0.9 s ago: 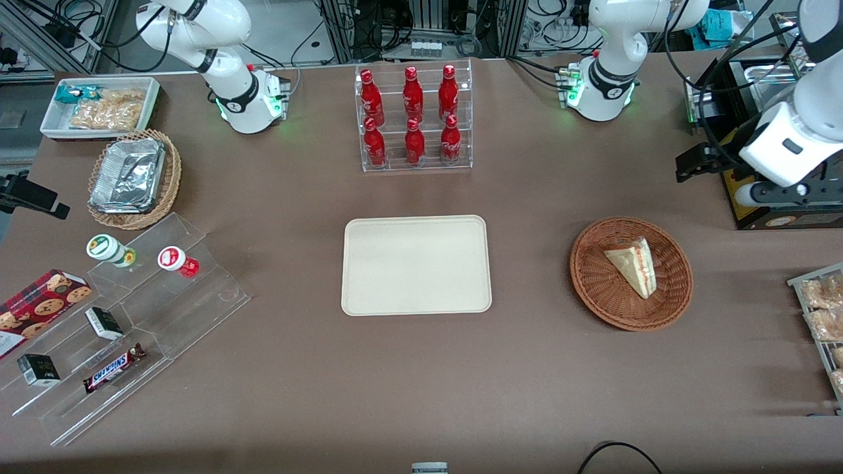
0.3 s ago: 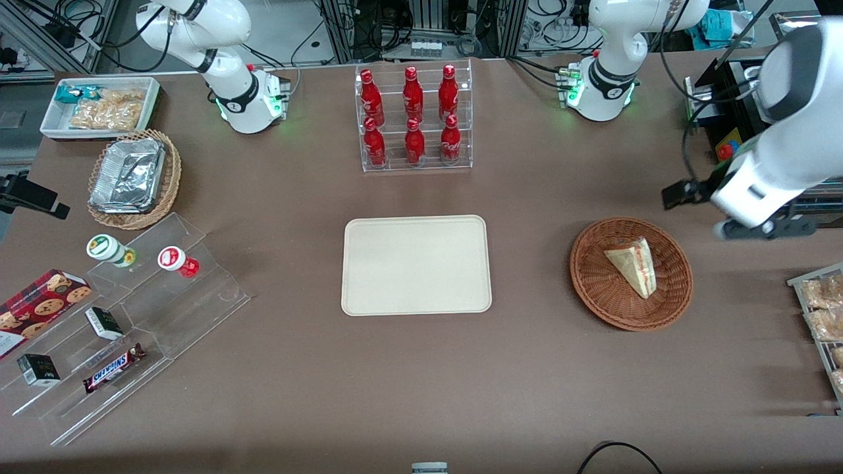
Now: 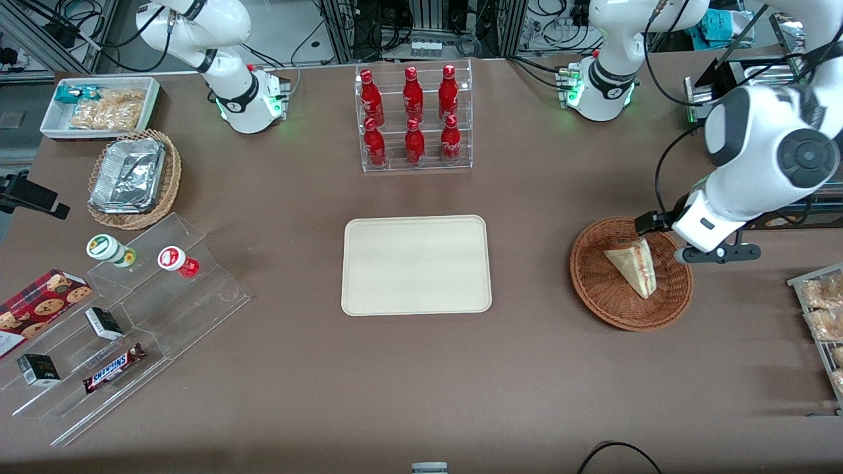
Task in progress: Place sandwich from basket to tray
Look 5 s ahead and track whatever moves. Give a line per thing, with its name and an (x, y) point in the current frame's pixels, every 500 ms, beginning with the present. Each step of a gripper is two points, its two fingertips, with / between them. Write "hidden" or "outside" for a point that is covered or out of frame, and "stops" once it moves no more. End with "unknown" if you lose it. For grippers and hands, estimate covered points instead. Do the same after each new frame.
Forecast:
triangular sandwich: (634, 266) (634, 266) (634, 264) (634, 263) (584, 265) (506, 269) (441, 270) (421, 267) stops
gripper: (642, 232)/(685, 229) (633, 249)/(665, 232) (625, 265)/(649, 243) (630, 256)/(640, 248) (594, 245)/(600, 244) (502, 251)/(508, 251) (439, 253)/(444, 252) (415, 251)/(421, 250) (403, 249)/(435, 244) (461, 250)/(498, 240) (526, 242)/(567, 235)

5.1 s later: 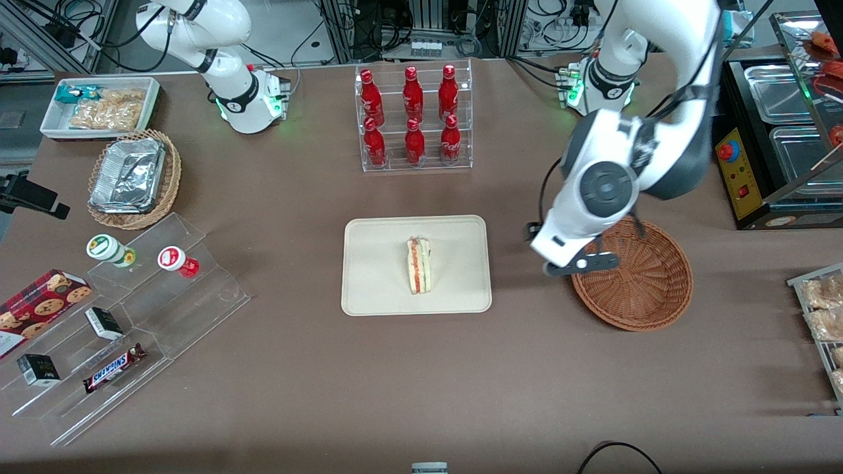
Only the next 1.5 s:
gripper: (538, 236)/(580, 230) (609, 201)/(656, 200) (661, 191)/(711, 190) (694, 189)/(747, 190)

